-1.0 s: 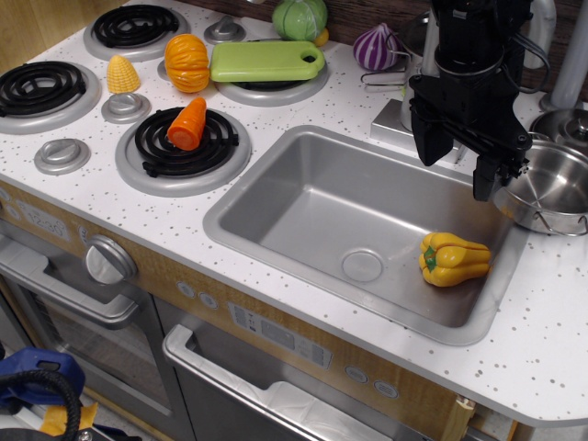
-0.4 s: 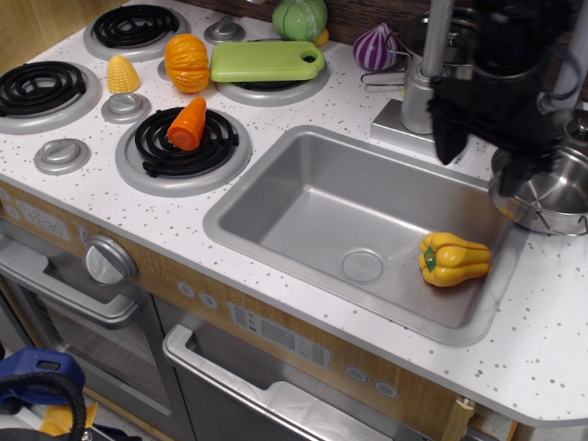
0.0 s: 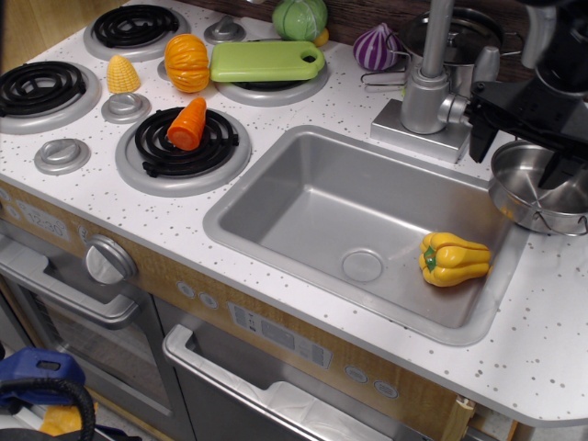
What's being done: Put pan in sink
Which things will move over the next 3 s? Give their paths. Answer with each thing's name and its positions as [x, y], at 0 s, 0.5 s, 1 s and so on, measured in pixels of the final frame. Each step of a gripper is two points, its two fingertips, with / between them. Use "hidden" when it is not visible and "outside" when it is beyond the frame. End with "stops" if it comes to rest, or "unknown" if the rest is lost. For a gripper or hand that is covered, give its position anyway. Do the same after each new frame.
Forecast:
small silver pan: [547, 187] [547, 187] [547, 187] [539, 188] [486, 189] [433, 191] [367, 198]
black robot gripper: [478, 162]/[545, 187] [473, 168]/[539, 189] [450, 183]/[517, 198] [450, 183]/[502, 195] [416, 177]/[447, 186] [383, 172]/[393, 178] [330, 172]/[335, 177]

